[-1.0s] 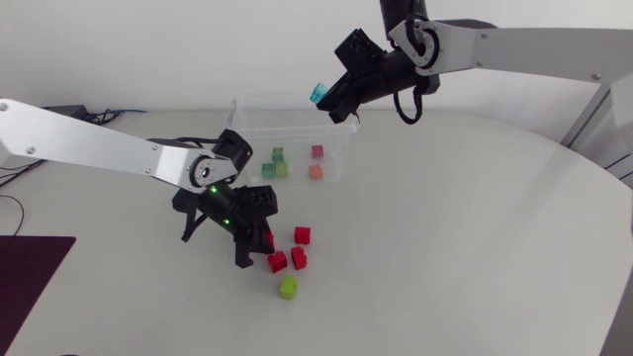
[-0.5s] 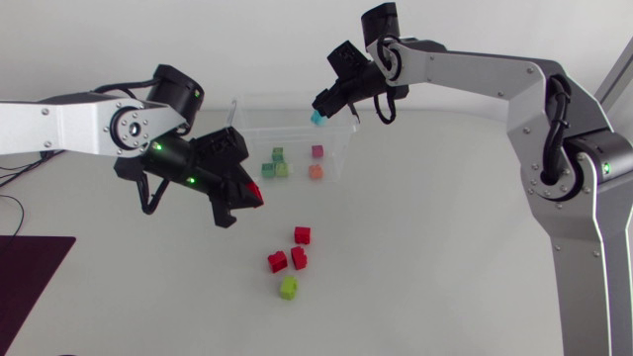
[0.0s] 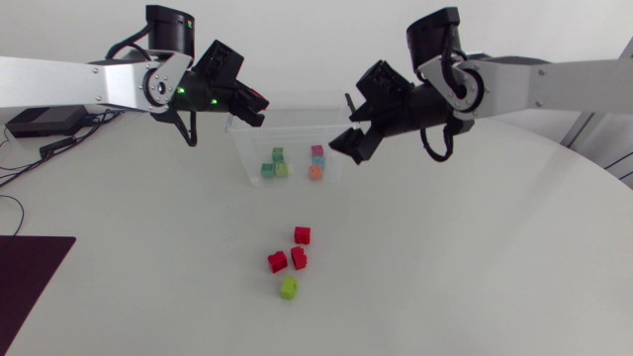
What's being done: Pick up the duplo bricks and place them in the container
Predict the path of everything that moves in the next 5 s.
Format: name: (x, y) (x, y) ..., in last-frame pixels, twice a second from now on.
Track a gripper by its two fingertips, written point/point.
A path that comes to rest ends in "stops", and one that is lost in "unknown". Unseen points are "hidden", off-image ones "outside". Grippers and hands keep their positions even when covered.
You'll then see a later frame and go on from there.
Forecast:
red duplo brick: (254, 98) (277, 167) hidden hidden hidden (294, 173) stops
red duplo brick: (303, 235) (302, 235) (300, 235) (306, 218) (315, 188) (322, 164) (312, 164) (303, 164) (296, 164) (294, 166) hidden
red duplo brick: (277, 261) (277, 261) (277, 261) (277, 261) (277, 261) (276, 250) (273, 194) (270, 139) (268, 127) (266, 153) (265, 154)
robot's left gripper: (259, 100)/(268, 107) (232, 107)/(260, 129) (219, 192)/(240, 228) (247, 238)/(260, 279) (263, 253)/(274, 292) (272, 248)/(281, 272) (268, 214)/(273, 224) (252, 101)/(260, 108) (261, 92)/(280, 104) (230, 125)/(256, 160) (221, 206)/(235, 252)
robot's right gripper: (327, 153)/(349, 126) (316, 239)/(328, 205) (299, 240)/(308, 212) (298, 237)/(301, 226) (315, 216)/(317, 209) (323, 152)/(327, 146) (313, 102)/(318, 98) (315, 111)/(340, 91) (318, 227)/(332, 191) (304, 271)/(303, 233) (300, 275)/(295, 244)

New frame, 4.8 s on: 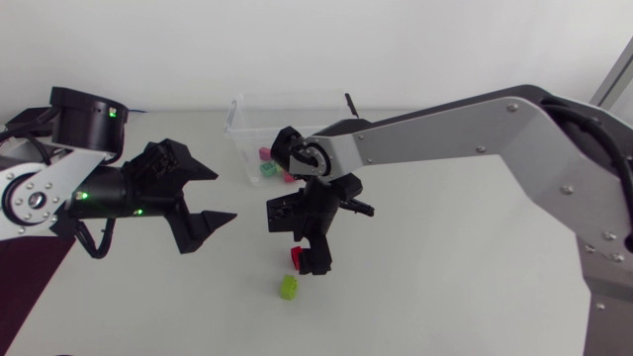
red duplo brick: (299, 258) (302, 261) (308, 206) (315, 151) (321, 96) (328, 161) stops
lime green duplo brick: (288, 288) (288, 288) (283, 273) (277, 257) (272, 242) (270, 127) (267, 110) (269, 160) stops
robot's left gripper: (219, 181)/(237, 223) (248, 237)/(253, 290) (287, 260)/(282, 309) (291, 293)/(286, 308) (276, 248)/(273, 264) (275, 116)/(280, 127) (251, 94)/(273, 109) (182, 65)/(225, 85) (81, 80)/(145, 103) (33, 142)/(105, 159) (68, 203)/(128, 210)
robot's right gripper: (304, 279)/(299, 244) (304, 270)/(302, 257) (337, 228)/(336, 213) (336, 134)/(342, 123) (319, 98)/(328, 91) (319, 116)/(343, 96) (395, 132)/(431, 107) (477, 157)/(533, 130) (530, 201)/(603, 178) (523, 221)/(593, 207) (503, 221)/(564, 216)

